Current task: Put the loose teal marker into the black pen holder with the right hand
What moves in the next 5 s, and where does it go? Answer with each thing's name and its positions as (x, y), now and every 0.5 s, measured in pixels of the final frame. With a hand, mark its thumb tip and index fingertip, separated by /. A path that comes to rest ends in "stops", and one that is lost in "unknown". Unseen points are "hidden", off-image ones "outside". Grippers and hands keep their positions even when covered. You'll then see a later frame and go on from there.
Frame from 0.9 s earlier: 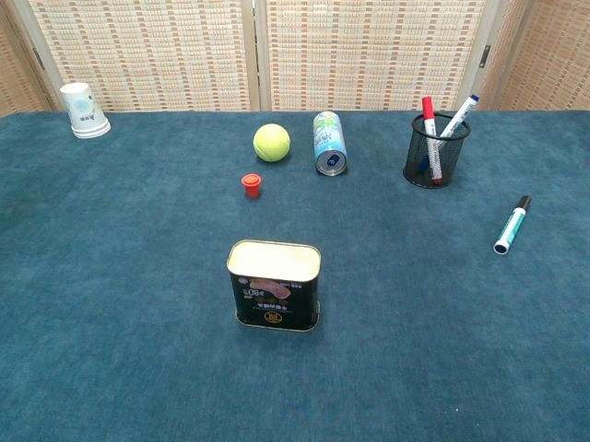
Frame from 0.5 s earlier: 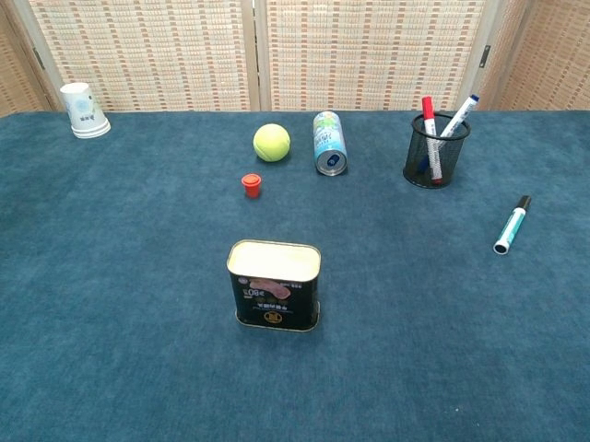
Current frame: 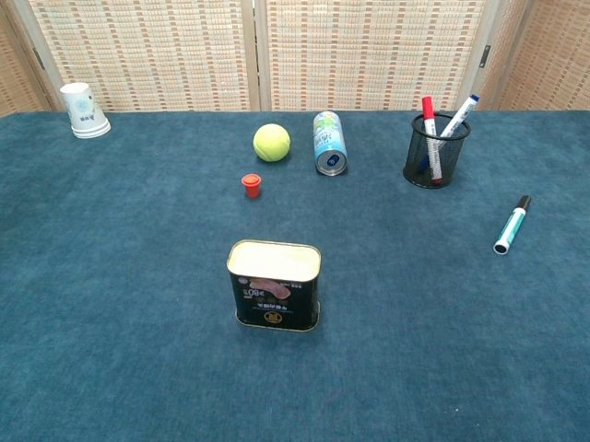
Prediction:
teal marker with black cap: (513, 225) (513, 225) (513, 225) (522, 229) (528, 229) (513, 190) (486, 127) (451, 96) (426, 83) (433, 83) (430, 113)
right robot hand: outside (549, 243)/(520, 204) (538, 246)/(513, 211) (526, 246)/(515, 223) (519, 241)/(518, 224) (501, 201)/(507, 180) (473, 135)/(488, 113) (438, 99)/(455, 81) (414, 84)/(429, 69) (421, 83)/(437, 68) (422, 109)/(431, 87)

